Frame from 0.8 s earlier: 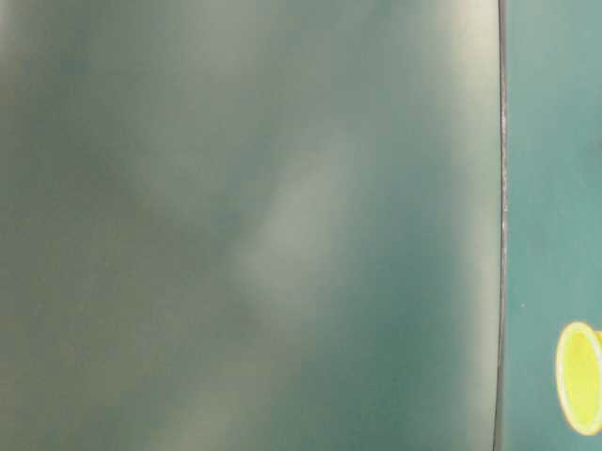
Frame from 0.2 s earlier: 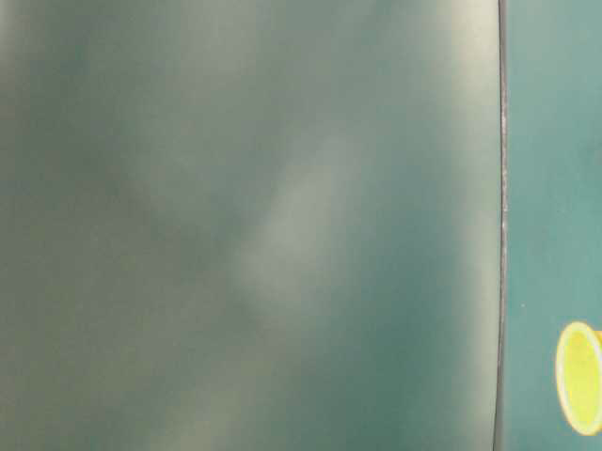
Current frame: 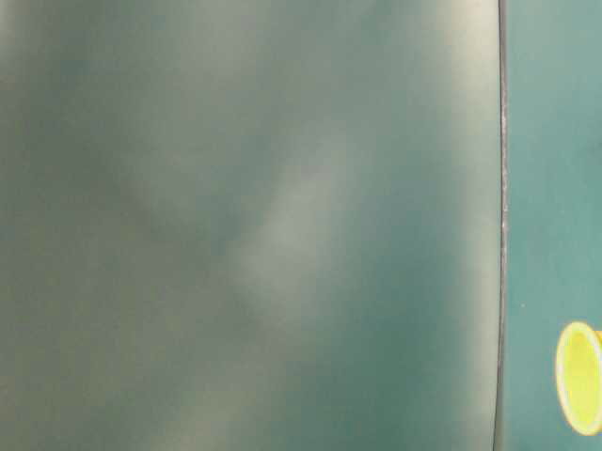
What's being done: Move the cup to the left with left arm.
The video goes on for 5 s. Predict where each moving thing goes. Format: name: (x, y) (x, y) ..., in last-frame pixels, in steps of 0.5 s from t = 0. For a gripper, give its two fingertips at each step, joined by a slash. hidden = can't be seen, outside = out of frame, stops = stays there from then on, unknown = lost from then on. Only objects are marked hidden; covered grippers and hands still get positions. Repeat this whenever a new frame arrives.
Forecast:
yellow cup: (585, 378) (585, 378) (585, 378) (585, 378) (585, 378) (585, 378) (584, 375) (580, 375) (576, 398) hidden hidden
black robot gripper: outside outside outside outside (590, 403)/(600, 446) (591, 378)/(600, 425) (592, 359)/(600, 401) (589, 366)/(600, 405) (583, 395)/(600, 436) outside outside

